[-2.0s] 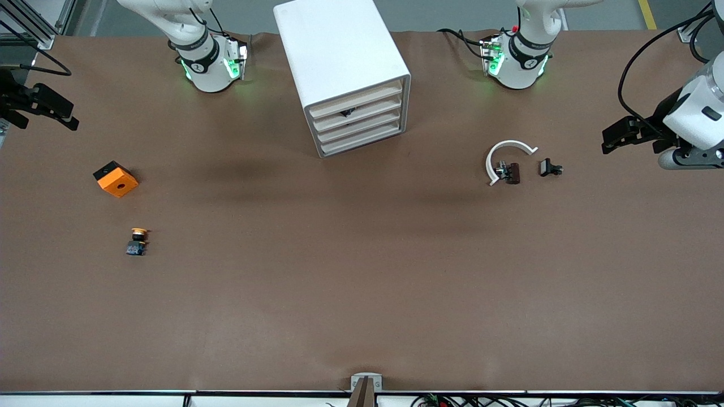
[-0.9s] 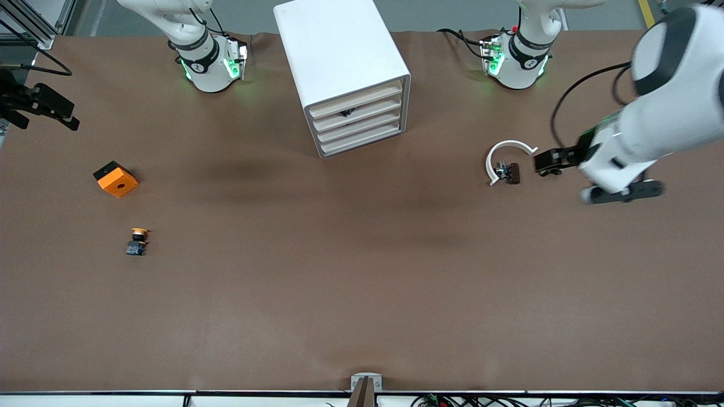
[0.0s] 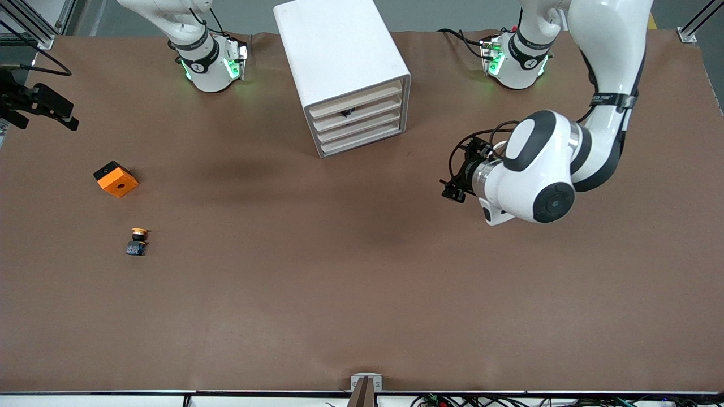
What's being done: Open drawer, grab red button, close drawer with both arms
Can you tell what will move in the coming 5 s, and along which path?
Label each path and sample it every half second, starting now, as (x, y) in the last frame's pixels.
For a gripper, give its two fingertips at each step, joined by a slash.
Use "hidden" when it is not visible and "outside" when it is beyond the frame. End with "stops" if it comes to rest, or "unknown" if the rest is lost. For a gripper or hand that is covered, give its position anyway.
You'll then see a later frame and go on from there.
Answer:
white drawer: (354, 106) (354, 106) (354, 106) (354, 106) (354, 106) (354, 106) (354, 106) (354, 106) (356, 112) (359, 117) (361, 122)
red push button: (350, 109) (350, 109) (350, 109) (350, 109) (350, 109) (350, 109) (350, 109) (350, 109) (354, 116) (359, 123) (363, 130)
robot's left gripper: (442, 180)/(459, 148) (413, 173)/(424, 142) (406, 167)/(414, 138) (396, 156)/(401, 130) (385, 139)/(386, 117) (378, 133)/(380, 113) (372, 121)/(373, 109) (366, 115)/(367, 105) (364, 111)/(364, 108) (371, 124)/(371, 122) (376, 137)/(376, 135)
robot's right gripper: (28, 125)/(75, 126) (27, 125)/(74, 127) (27, 125)/(74, 127) (27, 125)/(74, 127) (27, 125)/(74, 127) (27, 125)/(74, 127) (28, 127)/(75, 129) (25, 128)/(72, 130) (40, 143)/(84, 145) (53, 166)/(96, 167) (85, 174)/(127, 180)

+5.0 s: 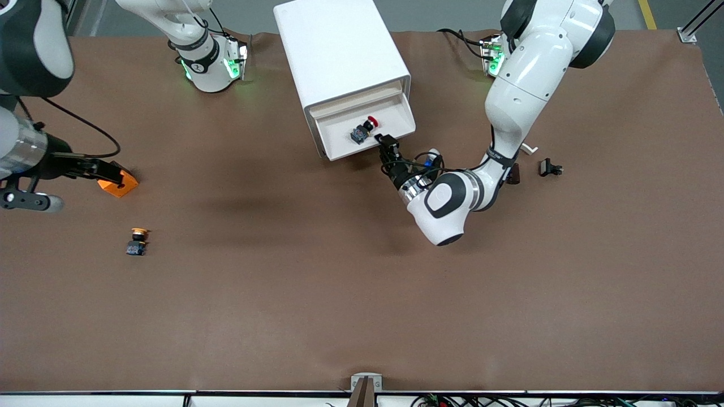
red push button: (363, 130) (364, 134) (364, 139) (364, 142) (364, 142) (364, 142) (365, 143) (365, 144) (343, 163) (269, 204) (223, 223)
robot's left gripper: (376, 137)/(376, 134) (378, 147)/(378, 144) (380, 172)/(380, 157) (403, 204)/(405, 178) (433, 221)/(438, 191) (453, 232)/(463, 200) (466, 241)/(476, 207) (475, 241)/(490, 207) (472, 241)/(492, 210) (428, 232)/(457, 210) (383, 206)/(412, 192)
robot's right gripper: (80, 174)/(122, 180) (186, 154)/(223, 168) (243, 142)/(274, 162) (314, 124)/(339, 146) (343, 133)/(365, 154) (345, 138)/(367, 159) (349, 141)/(369, 159) (357, 148)/(367, 157) (333, 162)/(345, 169) (261, 210)/(275, 215) (203, 241)/(217, 244)

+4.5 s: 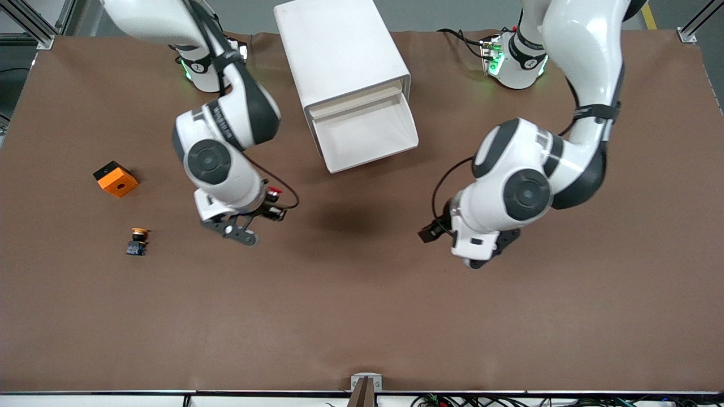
white drawer: (365, 132) (365, 132) (365, 132) (361, 122) (356, 111) stops
red push button: (269, 203) (223, 223) (178, 243) (166, 244) stops
robot's left gripper: (428, 232)/(457, 210) (383, 206)/(412, 192) (368, 174)/(397, 164) (352, 155)/(381, 148) (341, 135)/(370, 130) (339, 130)/(368, 125) (361, 176)/(390, 166) (429, 237)/(458, 220) (500, 245)/(531, 225) (563, 218)/(603, 201) (627, 158)/(677, 147)
robot's right gripper: (261, 210)/(275, 215) (203, 241)/(217, 244) (164, 257)/(178, 258) (155, 255)/(169, 256) (151, 251)/(164, 253) (152, 251)/(165, 253) (147, 250)/(171, 253) (121, 248)/(155, 250) (94, 229)/(134, 231) (53, 208)/(99, 206) (20, 178)/(71, 177)

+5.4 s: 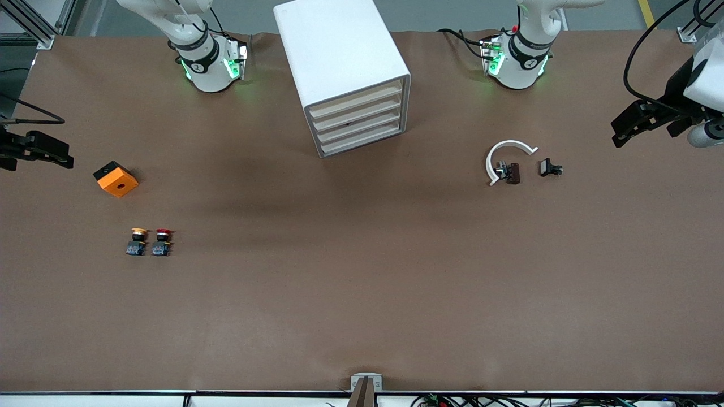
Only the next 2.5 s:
robot's left gripper: (617, 144)/(667, 134) (622, 132)/(671, 124) (618, 132)/(667, 124) (613, 131)/(662, 127) stops
robot's right gripper: (17, 166)/(70, 164) (29, 160)/(78, 157) (27, 141)/(75, 139) (29, 134)/(76, 133) stops

